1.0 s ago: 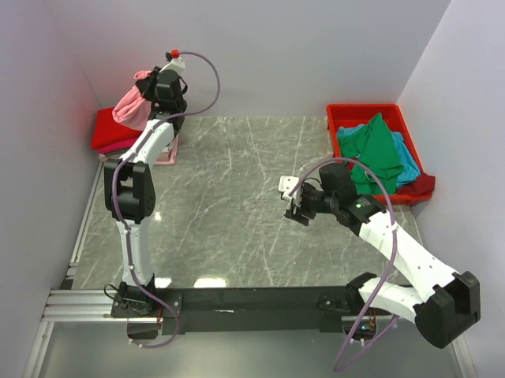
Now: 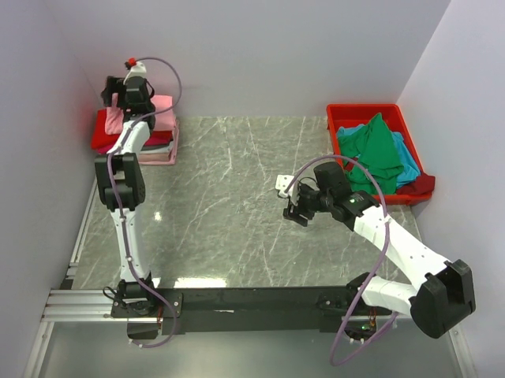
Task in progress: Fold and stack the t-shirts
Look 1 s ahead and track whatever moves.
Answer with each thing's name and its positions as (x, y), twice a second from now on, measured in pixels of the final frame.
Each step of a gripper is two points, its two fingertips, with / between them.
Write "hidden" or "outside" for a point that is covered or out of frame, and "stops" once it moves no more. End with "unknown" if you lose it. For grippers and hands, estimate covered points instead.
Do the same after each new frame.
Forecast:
robot's left gripper: (102, 94)/(125, 94) (92, 79)/(121, 69) (126, 150)/(153, 144)
robot's right gripper: (284, 216)/(288, 199) (295, 206)/(301, 188) (313, 179)/(337, 164)

